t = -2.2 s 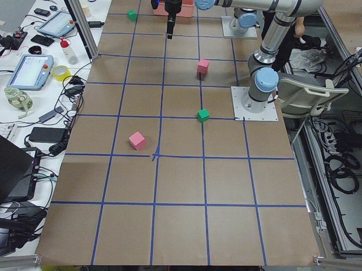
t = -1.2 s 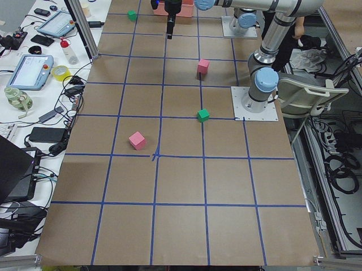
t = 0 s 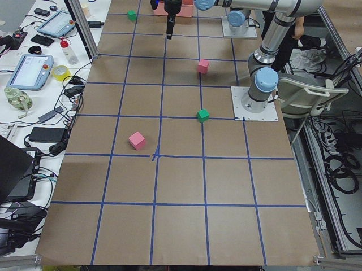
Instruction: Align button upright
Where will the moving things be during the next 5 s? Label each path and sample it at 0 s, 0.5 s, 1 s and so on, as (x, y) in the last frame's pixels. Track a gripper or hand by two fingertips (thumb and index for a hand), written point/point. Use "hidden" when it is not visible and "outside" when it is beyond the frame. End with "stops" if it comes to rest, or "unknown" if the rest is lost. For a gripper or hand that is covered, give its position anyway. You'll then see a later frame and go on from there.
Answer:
yellow-capped black push button: hidden hidden hidden hidden hidden hidden hidden hidden (152, 15) (148, 35) (148, 49)
left gripper: outside outside outside outside outside outside outside outside (152, 17)/(152, 14) (147, 37)/(148, 34) (147, 51)/(148, 48)
human hand: (294, 36)/(296, 39) (293, 36)/(296, 39) (293, 37)/(295, 39) (293, 37)/(295, 40) (293, 38)/(295, 41) (293, 40)/(296, 44) (297, 48)/(300, 53) (305, 63)/(307, 68) (312, 78)/(315, 84) (305, 80)/(307, 87) (302, 82)/(304, 88)

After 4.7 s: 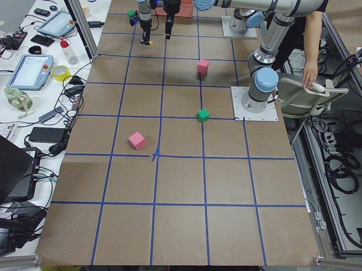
yellow-capped black push button: (147, 42) (149, 54) (150, 57) (152, 59) (152, 59) (152, 59) (152, 59) (152, 59) (151, 58) (150, 57) (149, 55)
right gripper: (167, 39)/(168, 36) (162, 40)/(162, 37) (162, 44)/(163, 41) (163, 48)/(163, 45) (162, 54)/(162, 51) (161, 60)/(161, 56) (159, 64)/(159, 59) (156, 65)/(157, 58) (154, 64)/(155, 57) (152, 61)/(153, 56) (150, 57)/(151, 54)
left gripper: (146, 44)/(147, 41) (148, 55)/(149, 52) (149, 58)/(149, 55) (149, 60)/(150, 57) outside outside outside outside outside outside outside

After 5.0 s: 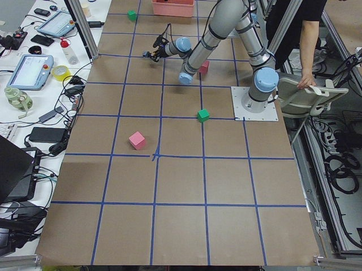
yellow-capped black push button: (149, 55) (148, 50) (153, 49) (159, 49) (164, 49) (163, 52) stops
right gripper: (150, 58)/(151, 55) (150, 51)/(151, 49) (154, 49)/(155, 47) (159, 48)/(160, 45) (163, 47)/(164, 44) (162, 50)/(163, 47) (161, 49)/(162, 46) (160, 48)/(161, 45) (160, 47)/(161, 43) (164, 46)/(164, 43) (168, 46)/(168, 42)

